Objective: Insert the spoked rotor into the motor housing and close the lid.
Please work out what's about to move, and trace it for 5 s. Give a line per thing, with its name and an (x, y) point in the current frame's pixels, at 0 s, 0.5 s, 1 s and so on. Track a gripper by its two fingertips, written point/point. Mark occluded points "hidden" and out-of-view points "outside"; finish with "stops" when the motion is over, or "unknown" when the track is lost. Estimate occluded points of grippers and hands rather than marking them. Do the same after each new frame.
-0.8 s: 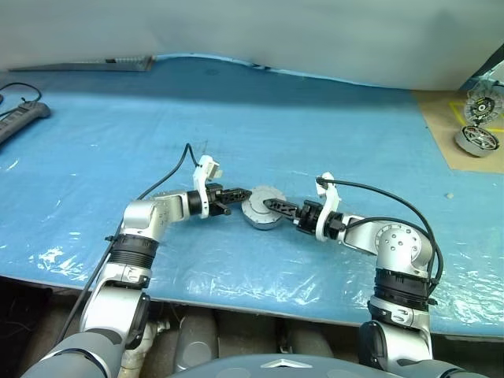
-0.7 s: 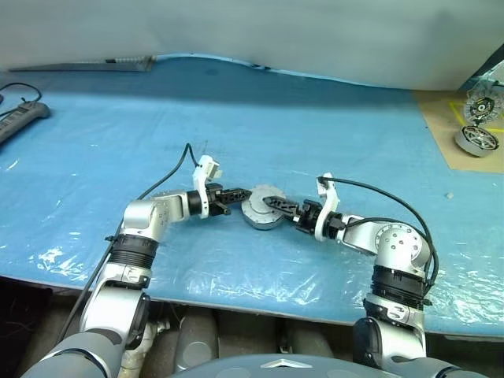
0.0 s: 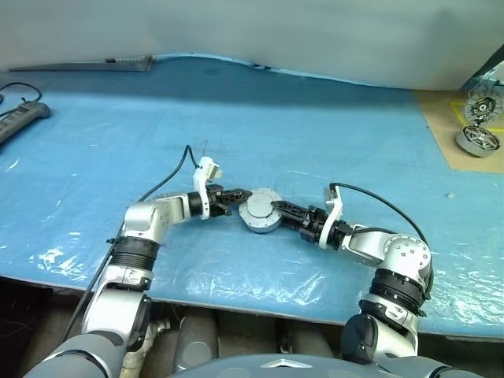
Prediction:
grey motor housing with lid: (261, 210) (263, 211) (264, 211) (264, 212) (262, 212) (258, 185) (247, 178) (234, 178) (232, 171) (231, 154) (231, 152)
left gripper: (253, 193)/(247, 200) (254, 193)/(248, 200) (255, 194)/(250, 201) (256, 194)/(250, 201) (242, 178)/(237, 186) (222, 170)/(221, 188) (222, 167)/(221, 189) (228, 166)/(225, 187) (226, 159)/(224, 178) (227, 142)/(225, 161) (234, 135)/(226, 158)
right gripper: (271, 203)/(272, 218) (274, 205)/(274, 219) (276, 207)/(276, 221) (278, 210)/(277, 221) (277, 210)/(276, 221) (272, 185)/(271, 196) (260, 178)/(260, 189) (247, 177)/(248, 189) (258, 185)/(277, 185) (273, 200)/(299, 187) (276, 205)/(303, 191)

